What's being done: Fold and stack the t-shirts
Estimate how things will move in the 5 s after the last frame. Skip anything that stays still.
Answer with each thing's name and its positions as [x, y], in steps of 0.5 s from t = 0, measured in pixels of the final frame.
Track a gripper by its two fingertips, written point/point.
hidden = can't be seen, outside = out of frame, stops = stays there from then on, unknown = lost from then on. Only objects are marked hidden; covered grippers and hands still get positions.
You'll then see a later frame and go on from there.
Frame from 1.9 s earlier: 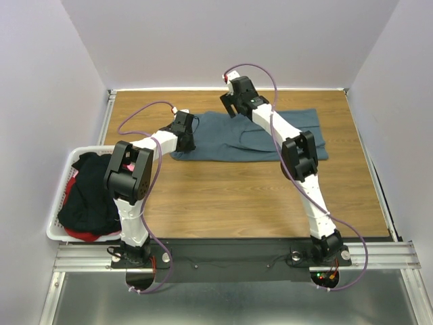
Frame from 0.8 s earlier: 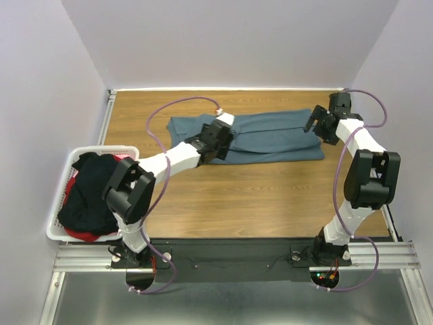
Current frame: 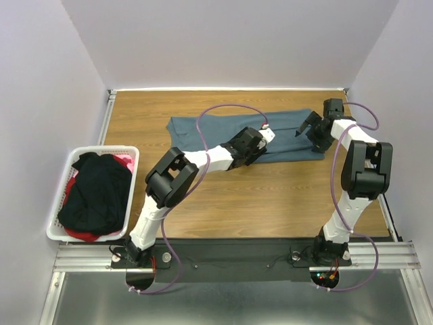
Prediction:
blue-grey t-shirt: [246, 138] [246, 138] [246, 138] [246, 138] [245, 138] [244, 138] [244, 140] [242, 141] [240, 142] [235, 146] [226, 153]
robot's left gripper: [239, 142]/[249, 154] [241, 139]/[251, 151] [237, 132]/[248, 143] [229, 125]/[242, 132] [177, 138]/[183, 137] [179, 156]/[182, 155] [174, 157]/[177, 156] [167, 155]/[181, 151] [182, 139]/[196, 136] [189, 136]/[202, 134] [192, 117]/[205, 117]
robot's right gripper: [297, 136]/[312, 149] [295, 138]/[310, 151] [295, 130]/[309, 143] [297, 122]/[310, 134] [313, 143]/[315, 147] [314, 153]/[315, 154] [321, 158]/[321, 159] [312, 147]/[318, 153] [285, 152]/[298, 156] [282, 163]/[296, 166] [235, 209]/[248, 204]

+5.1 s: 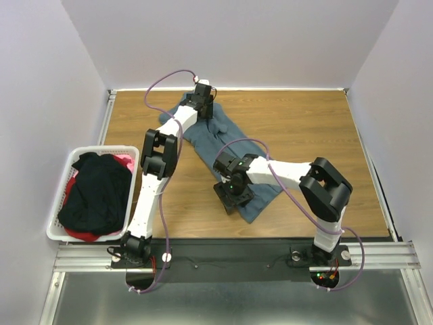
blue-grey t-shirt: [223, 154] [228, 158] [233, 161] [231, 160] [224, 149] stops
robot's left gripper: [193, 115]/[206, 116] [186, 113]/[201, 114] [182, 124]/[196, 123] [180, 131]/[191, 130] [176, 112]/[189, 112] [175, 124]/[193, 121] [216, 207]/[232, 203] [220, 212]/[232, 207] [218, 210]/[226, 206] [217, 212]/[224, 209] [222, 212]/[223, 212]
robot's right gripper: [228, 215]/[241, 208] [228, 208]/[240, 199] [259, 178]/[270, 176] [261, 180]/[272, 178] [263, 177]/[274, 176] [277, 165]/[289, 166] [277, 171]/[289, 173] [276, 169]/[287, 171] [277, 168]/[289, 171] stops

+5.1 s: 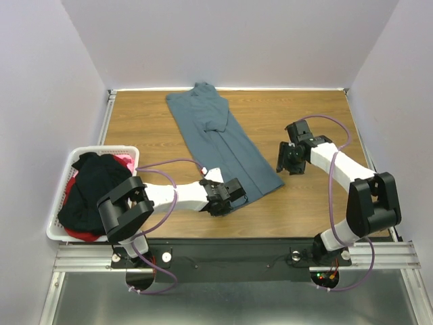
blue-grey t-shirt: [224, 149] [224, 149] [223, 150] [222, 154] [218, 157] [214, 149] [212, 145] stops
robot's left gripper: [223, 212]/[223, 212] [222, 212]/[222, 212] [222, 212]/[222, 212] [215, 218]/[215, 218] [209, 235]/[209, 235] [196, 187]/[196, 187] [185, 171]/[185, 171] [184, 164]/[184, 164] [183, 161]/[183, 161] [171, 160]/[189, 155] [165, 169]/[185, 165]
robot's right gripper: [279, 171]/[291, 173] [280, 178]/[288, 179] [278, 181]/[284, 181] [279, 189]/[279, 189] [277, 201]/[277, 201] [266, 154]/[266, 154] [255, 140]/[255, 140] [252, 139]/[252, 139] [250, 139]/[250, 139] [245, 138]/[256, 138] [239, 150]/[253, 142]

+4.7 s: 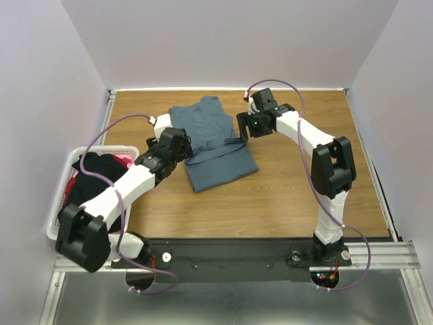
robot's left gripper: [167, 154]/[187, 149] [166, 171]/[185, 167] [167, 172]/[187, 170] [177, 156]/[186, 155] [162, 154]/[176, 152] [199, 172]/[208, 170] [196, 187]/[199, 186] [183, 194]/[196, 188] [183, 196]/[196, 191] [193, 193]/[194, 193] [194, 193]/[194, 193]
robot's right gripper: [241, 140]/[255, 136] [240, 152]/[253, 144] [230, 127]/[245, 120] [240, 139]/[252, 136] [244, 155]/[251, 154] [249, 162]/[249, 162] [256, 171]/[256, 171] [261, 171]/[263, 172] [257, 169]/[270, 173] [254, 171]/[267, 174] [253, 173]/[264, 175]

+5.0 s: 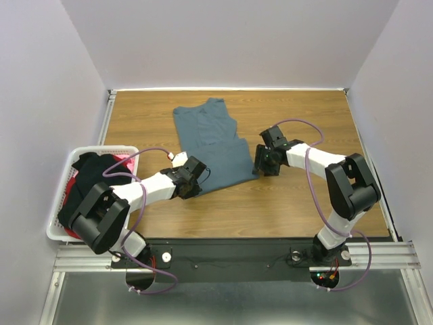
blue-grey t-shirt: [214, 148] [214, 148] [214, 148] [214, 148] [221, 162] [223, 164] [217, 149] [216, 145] [215, 144] stops
robot's left gripper: [194, 193]/[194, 193] [195, 193]/[195, 193] [196, 193]/[196, 193] [196, 194]/[196, 194] [198, 208]/[198, 208] [202, 206]/[202, 206] [186, 167]/[186, 167] [180, 152]/[180, 152] [178, 143]/[178, 143] [178, 138]/[178, 138] [177, 137]/[177, 137]
robot's right gripper: [253, 173]/[264, 175] [253, 175]/[262, 177] [253, 176]/[260, 177] [255, 175]/[255, 175] [264, 189]/[264, 189] [272, 190]/[272, 190] [258, 150]/[258, 150] [251, 132]/[251, 132] [249, 129]/[249, 129] [248, 127]/[248, 127] [245, 127]/[245, 127]

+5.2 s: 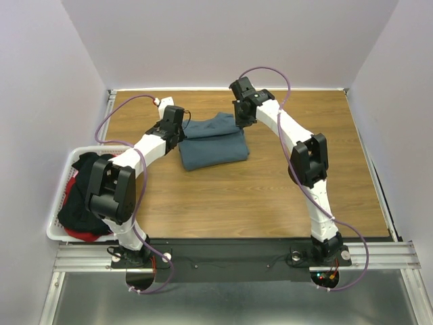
blue-grey t-shirt: [213, 142] [214, 139] [214, 136] [212, 133] [210, 132] [207, 130] [218, 138] [230, 148] [236, 153] [241, 157] [241, 158]
robot's left gripper: [176, 135]/[176, 135] [177, 134]/[177, 134] [178, 128]/[178, 128] [176, 127]/[176, 127] [173, 127]/[173, 127] [157, 122]/[174, 115] [182, 132]/[197, 129] [173, 144]/[192, 140] [192, 130]/[211, 134] [228, 111]/[235, 113] [231, 133]/[235, 134]
robot's right gripper: [244, 126]/[244, 126] [244, 123]/[244, 123] [243, 121]/[243, 121] [241, 113]/[241, 113] [235, 106]/[240, 107] [234, 111]/[242, 112] [229, 131]/[235, 132] [248, 169]/[254, 170] [272, 149]/[286, 152] [278, 144]/[285, 146] [277, 148]/[283, 150]

